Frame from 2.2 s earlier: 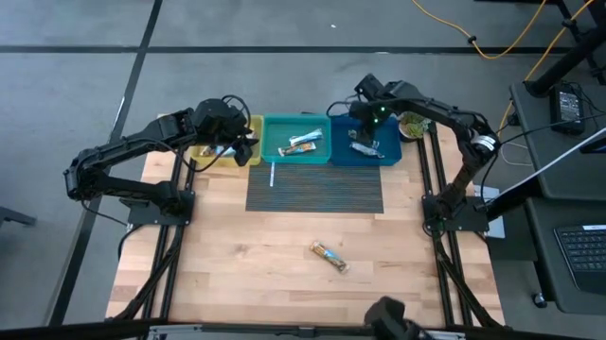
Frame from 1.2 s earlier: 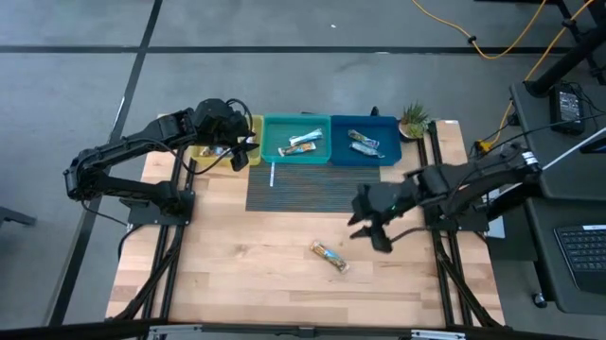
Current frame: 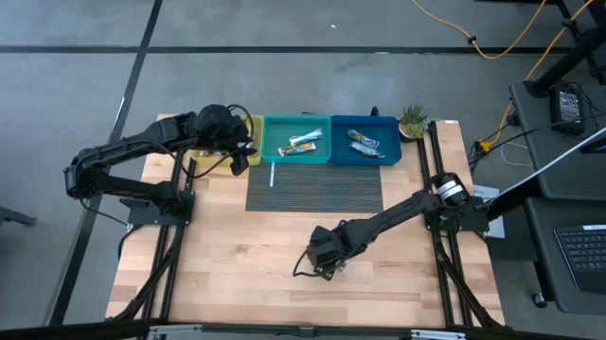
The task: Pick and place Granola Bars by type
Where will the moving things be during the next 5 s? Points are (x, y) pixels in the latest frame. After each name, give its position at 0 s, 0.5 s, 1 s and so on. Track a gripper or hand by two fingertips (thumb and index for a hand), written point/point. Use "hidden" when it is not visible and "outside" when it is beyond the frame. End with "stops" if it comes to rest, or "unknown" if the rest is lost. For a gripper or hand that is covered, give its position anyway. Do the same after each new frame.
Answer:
orange and silver granola bar: (329, 256) (329, 245) (333, 223) (351, 176) (355, 141) (346, 123) (335, 116) (324, 110) (304, 116) (308, 129) (310, 140)
hand on the right: outside outside outside outside outside outside outside outside (319, 318)/(313, 300) (327, 321)/(323, 304) (332, 324)/(329, 308)
robot's left gripper: (253, 141)/(256, 151) (253, 142)/(257, 151) (253, 142)/(257, 151) (256, 140)/(259, 149) (257, 139)/(260, 149) (254, 134)/(259, 143) (253, 132)/(258, 141) stops
robot's right gripper: (323, 262)/(333, 246) (324, 260)/(330, 249) (329, 230)/(330, 230) (351, 173)/(351, 173) (348, 144)/(348, 143) (349, 99)/(349, 98) (338, 83)/(339, 82) (318, 108)/(318, 108) (297, 119)/(297, 118) (305, 132)/(306, 131) (306, 138)/(306, 137)

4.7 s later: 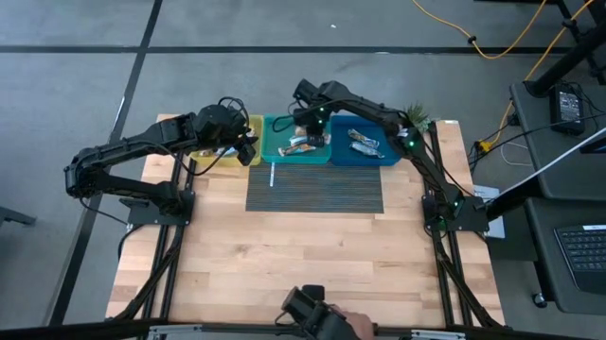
robot's left gripper: (251, 130)/(257, 138) (251, 130)/(257, 138) (251, 130)/(257, 138) (250, 132)/(257, 140) (209, 132)/(210, 135) (223, 148)/(223, 148) (233, 170)/(233, 171) (241, 182)/(241, 182) stops
robot's right gripper: (308, 137)/(309, 136) (308, 144)/(308, 143) (307, 143)/(307, 142) (305, 133)/(308, 124) (318, 110)/(319, 109) (369, 108)/(369, 108) (375, 110)/(375, 109) (388, 133)/(388, 133) (368, 165)/(368, 165) (386, 190)/(385, 190) (388, 211)/(388, 211)

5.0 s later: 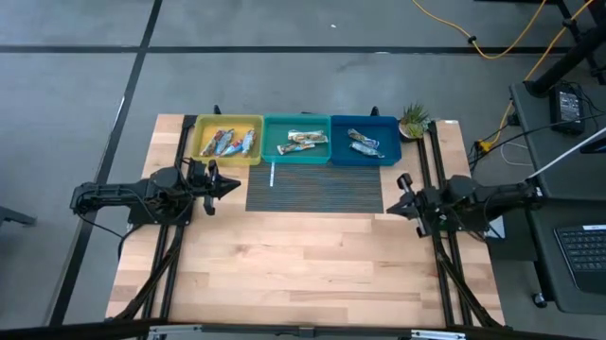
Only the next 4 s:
hand on the right: outside outside outside outside (589, 338)/(580, 331) (571, 327)/(564, 312) (560, 320)/(553, 298) stops

